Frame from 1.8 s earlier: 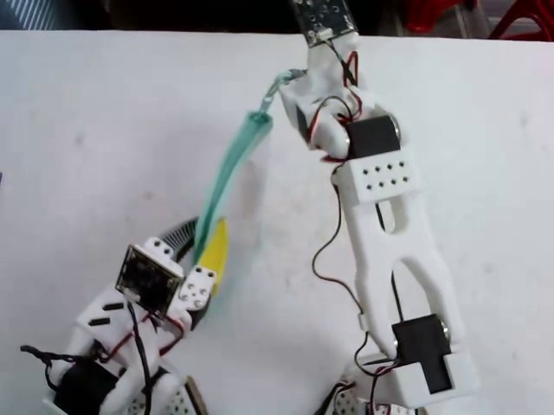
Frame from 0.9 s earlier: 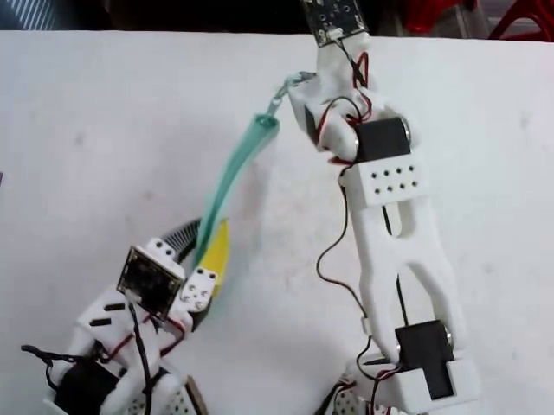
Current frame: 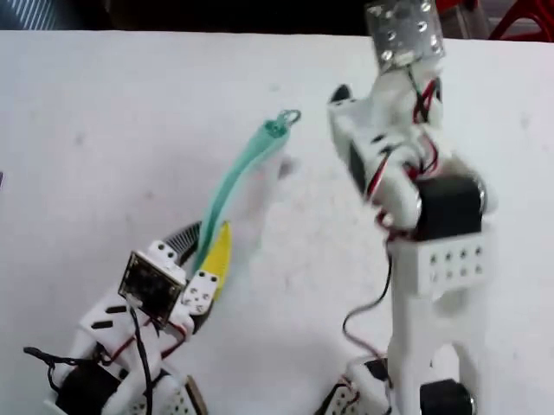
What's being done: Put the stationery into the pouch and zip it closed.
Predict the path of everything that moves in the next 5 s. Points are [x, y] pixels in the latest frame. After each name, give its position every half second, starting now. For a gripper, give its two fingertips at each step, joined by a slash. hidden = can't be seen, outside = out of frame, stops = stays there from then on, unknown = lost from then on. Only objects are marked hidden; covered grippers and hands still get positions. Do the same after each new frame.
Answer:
clear pouch with teal trim: [240, 207] [240, 207] [240, 207] [240, 207] [240, 207] [237, 205] [246, 190] [268, 167] [256, 157] [243, 164] [281, 154]
left gripper: [209, 221]/[228, 221] [209, 221]/[228, 221] [209, 221]/[228, 220] [209, 221]/[228, 220] [209, 221]/[228, 220] [209, 221]/[227, 220] [218, 222]/[242, 228] [213, 222]/[253, 237] [168, 206]/[210, 211] [144, 194]/[185, 192] [145, 194]/[186, 191]
right gripper: [343, 85]/[405, 81] [268, 124]/[324, 110] [269, 124]/[322, 110] [256, 141]/[312, 125] [238, 144]/[295, 144] [225, 161]/[270, 162] [242, 152]/[267, 152] [276, 123]/[288, 124] [256, 117]/[267, 114] [243, 119]/[254, 115] [308, 111]/[319, 109]

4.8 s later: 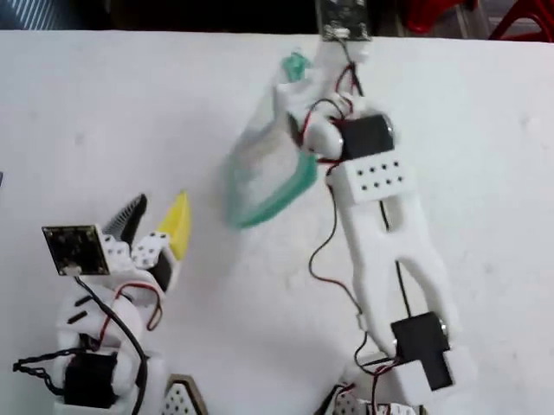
clear pouch with teal trim: [276, 149] [288, 161] [299, 174] [306, 180] [313, 187] [313, 187] [313, 187] [313, 200] stops
left gripper: [144, 194]/[184, 191] [146, 194]/[187, 191] [149, 195]/[190, 191] [150, 195]/[191, 191] [151, 195]/[191, 191] [151, 195]/[191, 192] [151, 195]/[191, 193] [151, 195]/[191, 193] [157, 195]/[197, 195] [150, 192]/[154, 193] [97, 190]/[102, 191]
right gripper: [295, 100]/[306, 99] [327, 126]/[338, 125] [359, 151]/[370, 152] [364, 158]/[377, 159] [370, 164]/[384, 166] [316, 140]/[341, 137] [278, 134]/[300, 128] [274, 153]/[293, 148] [285, 106]/[303, 103] [393, 88]/[404, 88] [434, 177]/[445, 175]

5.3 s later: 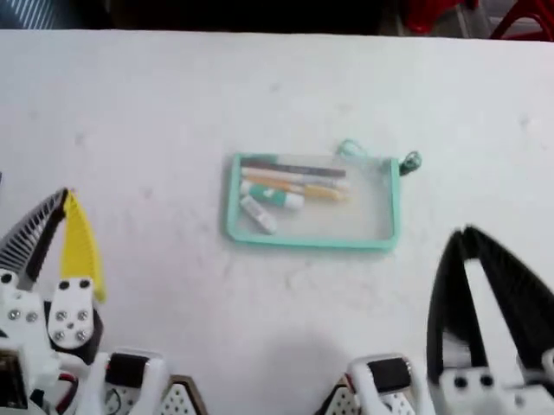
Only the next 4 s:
left gripper: [66, 188]/[70, 190] [50, 283]/[55, 284] [102, 225]/[106, 227] [150, 232]/[155, 234] [167, 244]/[172, 246] [164, 257]/[169, 259] [164, 262]/[170, 264] stops
right gripper: [458, 230]/[469, 227] [428, 322]/[439, 317] [397, 266]/[407, 264] [355, 232]/[364, 230] [342, 236]/[351, 235] [349, 264]/[357, 264] [350, 284]/[357, 284] stops

